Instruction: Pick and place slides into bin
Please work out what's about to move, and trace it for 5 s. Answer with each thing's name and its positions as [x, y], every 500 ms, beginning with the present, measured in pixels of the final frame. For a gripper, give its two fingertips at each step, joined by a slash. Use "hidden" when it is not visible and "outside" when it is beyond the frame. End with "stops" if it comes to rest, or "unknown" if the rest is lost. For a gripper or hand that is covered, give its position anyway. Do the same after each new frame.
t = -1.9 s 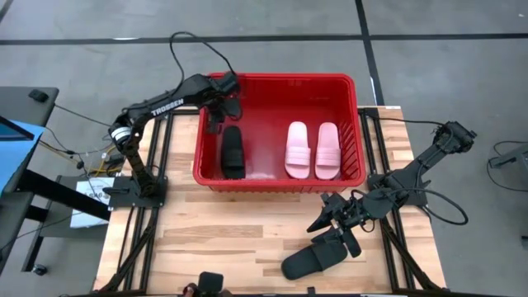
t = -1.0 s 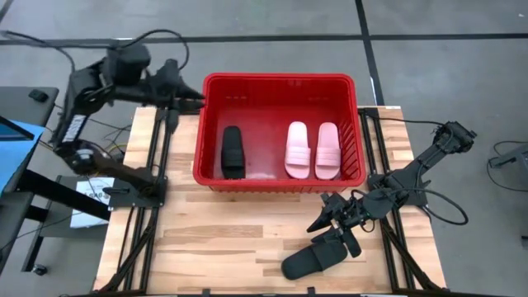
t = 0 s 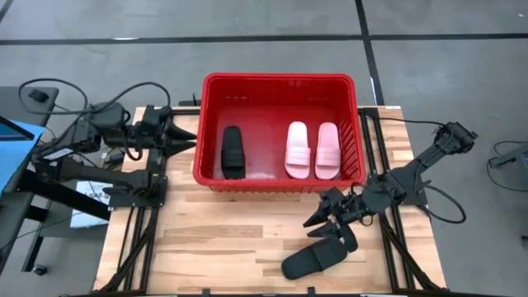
black slide sandal: [314, 259] [314, 259] [314, 259] [314, 259] [315, 259] [315, 259] [311, 261] [297, 250] [284, 212] [281, 178] [284, 156]
robot's left gripper: [198, 138]/[197, 144] [209, 132]/[210, 137] [210, 132]/[211, 138] [210, 132]/[211, 138] [210, 132]/[211, 138] [210, 133]/[211, 139] [210, 133]/[211, 139] [210, 134]/[210, 139] [209, 125]/[211, 130] [232, 125]/[234, 130] [250, 137]/[251, 143]
robot's right gripper: [308, 235]/[304, 227] [304, 235]/[301, 228] [340, 247]/[340, 241] [342, 242]/[344, 235] [337, 245]/[339, 238] [339, 244]/[339, 242] [335, 247]/[335, 247] [327, 243]/[327, 243] [311, 212]/[311, 212] [303, 184]/[303, 184] [305, 168]/[305, 168]

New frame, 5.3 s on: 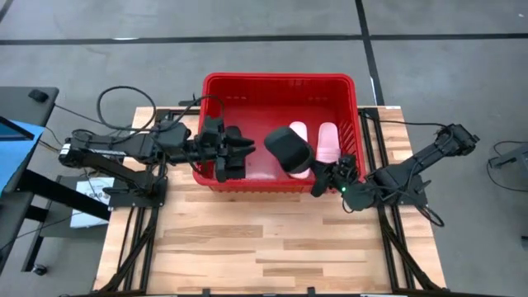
black slide sandal: [289, 150] [288, 147] [285, 145] [282, 144] [281, 145] [279, 145] [277, 146] [276, 147] [264, 136] [255, 120] [255, 123]
robot's left gripper: [255, 143]/[256, 149] [270, 152]/[271, 158] [259, 139]/[261, 146] [253, 136]/[255, 144] [256, 137]/[258, 147] [251, 123]/[257, 139] [263, 132]/[268, 148] [264, 135]/[265, 138] [255, 125]/[256, 128] [243, 109]/[243, 112] [248, 114]/[248, 116]
robot's right gripper: [309, 160]/[309, 160] [307, 158]/[307, 158] [307, 156]/[307, 156] [306, 153]/[306, 152] [305, 152]/[305, 152] [305, 154]/[305, 154] [304, 154]/[304, 154] [304, 155]/[304, 155] [302, 160]/[306, 157] [299, 178]/[305, 170] [312, 187]/[314, 177]

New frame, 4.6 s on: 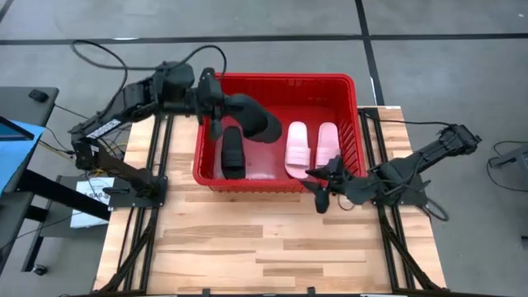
black slide sandal: [253, 117] [256, 125] [258, 132] [256, 136] [257, 147] stops
robot's left gripper: [242, 106]/[243, 109] [248, 114]/[248, 116] [252, 120]/[251, 122] [255, 119]/[254, 121] [258, 130]/[258, 131] [257, 133]/[257, 134] [255, 132]/[255, 133] [255, 129]/[254, 133] stops
robot's right gripper: [300, 181]/[305, 172] [315, 189]/[316, 179] [323, 200]/[323, 190] [339, 184]/[339, 174] [346, 179]/[344, 170] stops

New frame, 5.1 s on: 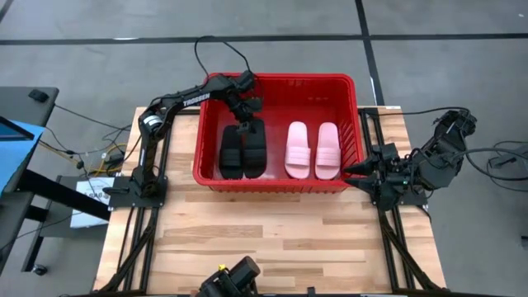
robot's left gripper: [256, 125]/[255, 132] [254, 123]/[254, 133] [253, 123]/[253, 133] [254, 123]/[254, 133] [253, 122]/[253, 132] [253, 120]/[253, 131] [251, 117]/[252, 129] [253, 114]/[255, 126] [223, 94]/[222, 115] [192, 129]/[190, 148] [189, 146]/[187, 162]
robot's right gripper: [345, 180]/[344, 171] [345, 182]/[344, 172] [345, 182]/[344, 172] [345, 182]/[344, 173] [345, 183]/[344, 173] [345, 186]/[344, 177] [346, 188]/[344, 178] [345, 188]/[344, 178] [345, 185]/[343, 173] [415, 243]/[396, 235] [449, 217]/[433, 211]

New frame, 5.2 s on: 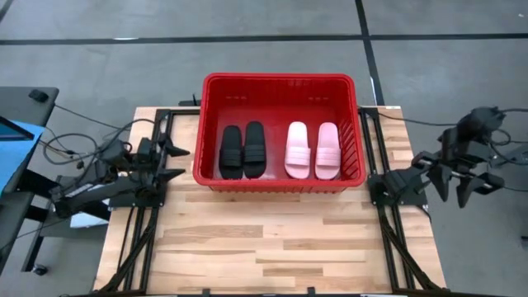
robot's left gripper: [191, 154]/[187, 170] [192, 168]/[185, 184] [182, 175]/[170, 191] [194, 192]/[180, 208] [192, 205]/[178, 222] [190, 209]/[177, 226] [183, 215]/[168, 231] [188, 214]/[175, 230] [188, 214]/[175, 230] [191, 214]/[180, 230] [191, 213]/[180, 229]
robot's right gripper: [459, 209]/[443, 203] [441, 221]/[427, 217] [453, 224]/[439, 223] [453, 224]/[439, 223] [458, 226]/[447, 229] [430, 235]/[417, 235] [403, 244]/[390, 241] [406, 247]/[393, 245] stops

